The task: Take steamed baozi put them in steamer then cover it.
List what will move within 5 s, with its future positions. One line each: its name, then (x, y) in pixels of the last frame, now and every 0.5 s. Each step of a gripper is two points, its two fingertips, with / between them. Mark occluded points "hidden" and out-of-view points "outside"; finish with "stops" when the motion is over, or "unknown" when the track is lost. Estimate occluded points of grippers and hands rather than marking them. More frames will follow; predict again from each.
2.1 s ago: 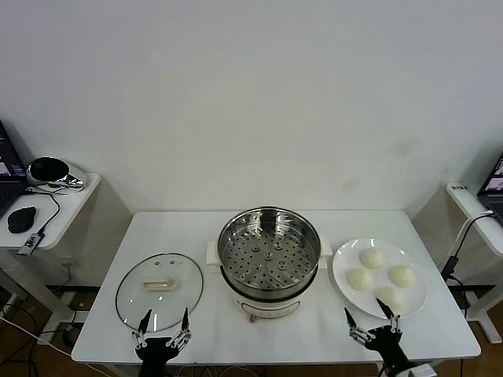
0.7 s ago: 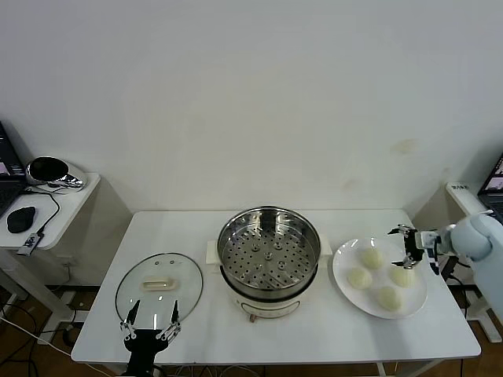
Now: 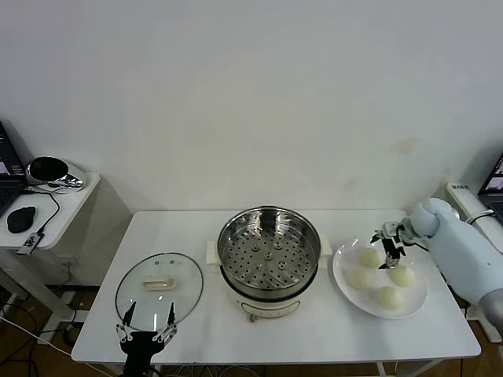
white baozi: (372, 258) (372, 258) (368, 242) (361, 214) (321, 195) (272, 213) (265, 226) (264, 228) (264, 231) stops
robot's left gripper: (136, 301)/(174, 302) (136, 299)/(173, 300) (135, 297)/(173, 298) (135, 292)/(172, 293) (133, 290)/(171, 290) (126, 285)/(164, 284) (125, 283)/(163, 282) (124, 282)/(162, 280) (120, 281)/(160, 280) (119, 281)/(159, 280) (113, 281)/(153, 280)
robot's right gripper: (373, 243)/(380, 267) (372, 248)/(378, 268) (372, 246)/(377, 262) (365, 205)/(370, 223) (304, 184)/(314, 203) (259, 211)/(276, 224) (257, 224)/(276, 232) (255, 226)/(281, 233) (282, 204)/(307, 221) (360, 221)/(376, 249) (376, 253)/(387, 281)

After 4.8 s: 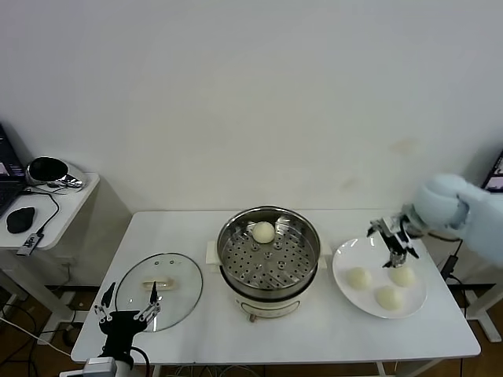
white baozi: (360, 278) (360, 278) (362, 275) (363, 271) (365, 268) (318, 244) (271, 220) (260, 231) (249, 242) (240, 251) (240, 251)
robot's left gripper: (116, 281)/(155, 280) (109, 283)/(150, 281) (107, 284)/(148, 282) (107, 284)/(147, 282) (107, 281)/(148, 280) (110, 276)/(150, 275) (101, 275)/(142, 273) (99, 275)/(141, 272) (100, 274)/(141, 271) (104, 272)/(145, 270) (110, 275)/(151, 274)
robot's right gripper: (373, 242)/(385, 271) (372, 259)/(381, 286) (361, 265)/(368, 291) (360, 270)/(365, 288) (367, 259)/(371, 274) (338, 207)/(342, 223) (271, 214)/(273, 231) (245, 238)/(247, 254) (243, 236)/(245, 261) (294, 216)/(302, 245) (370, 242)/(383, 272)

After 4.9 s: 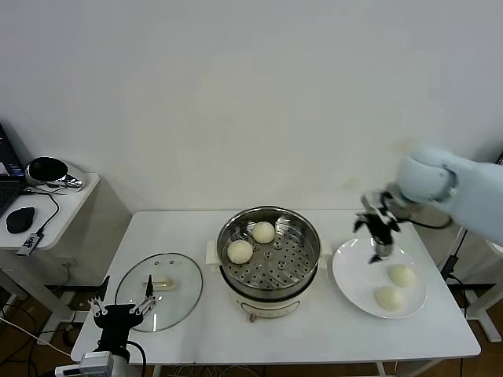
white baozi: (389, 298) (389, 298) (389, 298) (389, 297) (389, 289) (365, 244) (310, 227) (267, 247) (262, 264) (264, 268) (265, 272)
robot's left gripper: (110, 274)/(151, 273) (110, 278)/(151, 276) (106, 279)/(147, 278) (105, 279)/(147, 278) (105, 279)/(146, 278) (106, 275)/(147, 274) (98, 274)/(140, 272) (92, 274)/(135, 271) (91, 275)/(134, 272) (91, 275)/(134, 271) (93, 271)/(136, 268)
robot's right gripper: (360, 235)/(373, 265) (393, 267)/(406, 296) (392, 279)/(404, 308) (388, 285)/(398, 310) (389, 285)/(396, 304) (374, 233)/(380, 252) (296, 209)/(306, 227) (256, 243)/(273, 257) (257, 264)/(278, 271) (255, 261)/(286, 269) (298, 218)/(322, 241)

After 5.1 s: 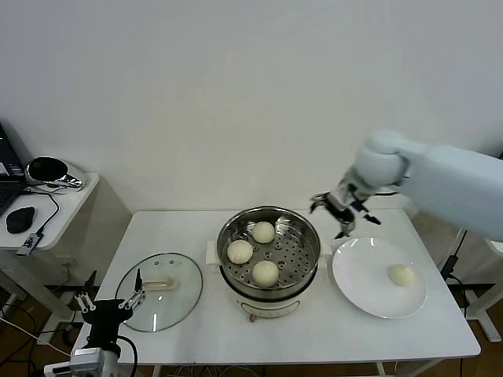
white baozi: (402, 275) (402, 275) (402, 275) (402, 275) (383, 254) (364, 232) (346, 211) (305, 227) (295, 237) (294, 245) (293, 251)
robot's right gripper: (314, 214)/(336, 238) (379, 226)/(392, 254) (406, 250)/(415, 277) (404, 260)/(412, 286) (403, 265)/(408, 285) (401, 240)/(405, 258) (348, 202)/(351, 223) (303, 215)/(306, 236) (293, 236)/(296, 256) (294, 231)/(297, 259) (295, 219)/(295, 249)

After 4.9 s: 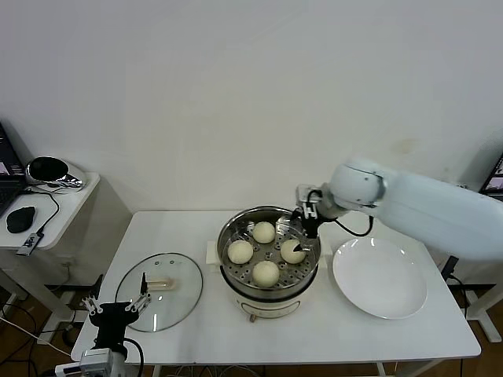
glass lid with cream handle: (160, 292) (160, 292) (160, 292) (160, 292) (160, 292) (160, 292) (160, 292) (159, 290) (148, 281) (177, 266) (207, 251)
robot's left gripper: (103, 273)/(144, 271) (109, 274)/(149, 272) (113, 272)/(153, 276) (132, 270)/(156, 287) (147, 271)/(155, 290) (149, 260)/(152, 279) (151, 252)/(154, 271) (154, 255)/(157, 266) (147, 252)/(147, 254) (124, 225)/(126, 227) (170, 211)/(172, 213)
robot's right gripper: (294, 221)/(295, 250) (287, 191)/(275, 221) (353, 197)/(324, 214) (441, 258)/(405, 261) (461, 281)/(422, 280) (469, 291)/(428, 288) (470, 293)/(429, 290) (469, 295)/(428, 292) (464, 292)/(424, 290) (451, 291)/(413, 291) (441, 291)/(402, 291)

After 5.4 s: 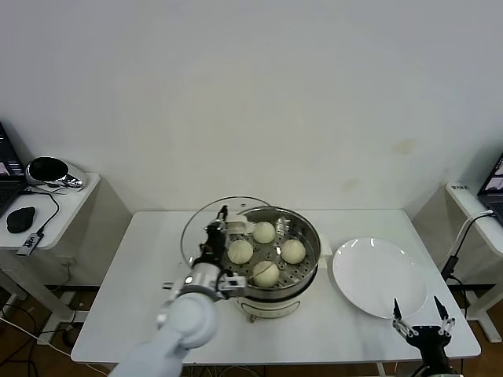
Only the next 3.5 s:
glass lid with cream handle: (230, 239) (262, 243) (269, 247) stops
robot's left gripper: (219, 205)/(220, 207) (254, 206)/(255, 209) (264, 210)/(264, 213) (267, 214)/(267, 217) (266, 212)/(268, 226) (240, 221)/(254, 245) (176, 265)/(212, 279) (160, 306)/(196, 310)
robot's right gripper: (435, 295)/(397, 296) (429, 297)/(392, 299) (425, 298)/(389, 300) (423, 298)/(386, 301) (420, 298)/(384, 301) (418, 299)/(383, 302) (401, 301)/(367, 306) (385, 311)/(353, 317)

